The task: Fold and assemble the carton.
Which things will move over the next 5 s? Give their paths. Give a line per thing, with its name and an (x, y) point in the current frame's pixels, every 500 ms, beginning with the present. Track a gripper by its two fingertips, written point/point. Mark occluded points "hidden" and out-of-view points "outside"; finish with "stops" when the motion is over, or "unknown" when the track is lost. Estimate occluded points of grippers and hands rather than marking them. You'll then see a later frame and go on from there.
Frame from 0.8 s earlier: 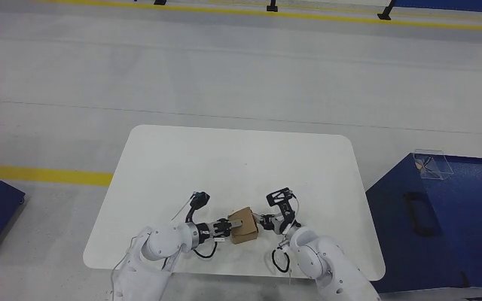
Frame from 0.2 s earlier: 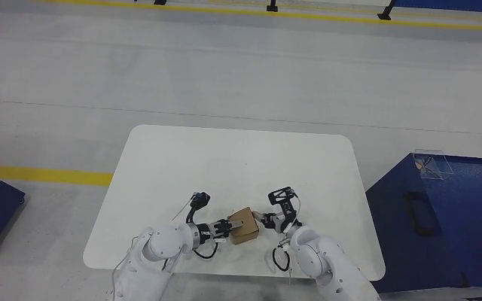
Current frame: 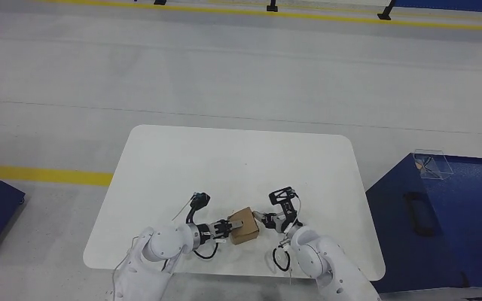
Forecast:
brown cardboard carton: (244, 226) (243, 225) (244, 225) (244, 224) (242, 222) (238, 217) (235, 213) (229, 218) (222, 226) (221, 226) (224, 223)
robot's left gripper: (227, 228)/(242, 222) (222, 227)/(241, 219) (209, 216)/(236, 217) (212, 195)/(242, 225) (224, 205)/(242, 247) (230, 207)/(246, 244) (235, 209)/(244, 228) (202, 199)/(219, 212) (214, 216)/(233, 224) (208, 196)/(245, 212) (240, 154)/(277, 181)
robot's right gripper: (252, 213)/(286, 202) (250, 219)/(285, 205) (251, 211)/(286, 200) (270, 197)/(305, 193) (274, 198)/(308, 195) (274, 198)/(308, 195) (276, 197)/(310, 195) (284, 196)/(315, 196) (287, 199)/(317, 199) stops

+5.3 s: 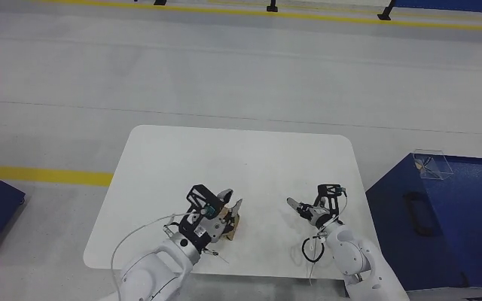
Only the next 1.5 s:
robot's left gripper: (232, 191)/(242, 200) (221, 212)/(222, 213) (227, 211)/(227, 211) (228, 208)/(229, 208)

